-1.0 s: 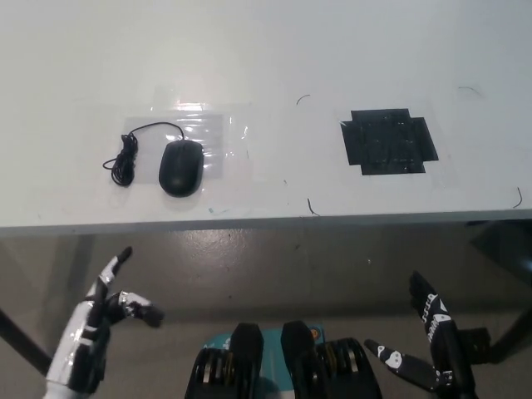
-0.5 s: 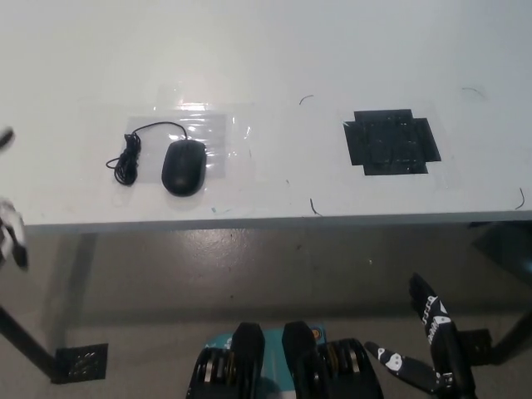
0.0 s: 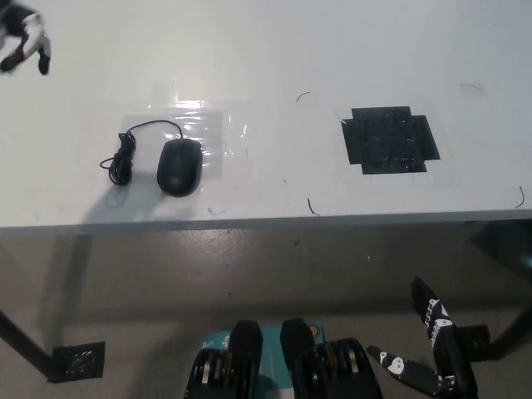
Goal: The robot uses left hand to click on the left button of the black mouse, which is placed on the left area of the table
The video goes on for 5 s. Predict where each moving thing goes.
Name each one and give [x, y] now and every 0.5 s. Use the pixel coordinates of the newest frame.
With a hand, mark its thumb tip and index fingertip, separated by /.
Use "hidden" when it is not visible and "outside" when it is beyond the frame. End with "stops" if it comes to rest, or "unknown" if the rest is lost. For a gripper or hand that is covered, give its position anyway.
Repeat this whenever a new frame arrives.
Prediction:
left robot hand: outside [143, 11]/[134, 22] [137, 17]/[118, 44] [205, 56]/[180, 86] [191, 91]/[159, 119] [197, 80]/[163, 106] [203, 82]/[170, 107] [207, 89]/[173, 114] [220, 100]/[186, 125] [215, 105]/[181, 130] [211, 116]/[177, 139]
right robot hand: [369, 349]/[416, 278] [377, 354]/[425, 281] [383, 352]/[429, 278] [386, 357]/[431, 282] [386, 357]/[431, 282] [386, 357]/[431, 280] [389, 355]/[434, 278] [390, 354]/[435, 277] stops

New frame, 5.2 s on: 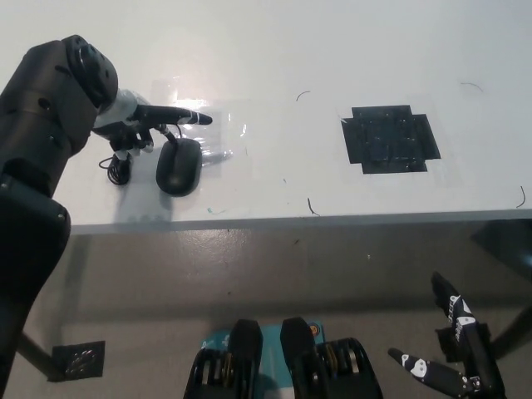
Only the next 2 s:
left robot hand: [210, 121]/[175, 143] [212, 116]/[178, 139] [214, 111]/[180, 133] outside [242, 124]/[244, 146]
right robot hand: [390, 351]/[435, 273] [390, 351]/[435, 273] [391, 355]/[435, 278] [391, 364]/[434, 288] [391, 371]/[434, 294]

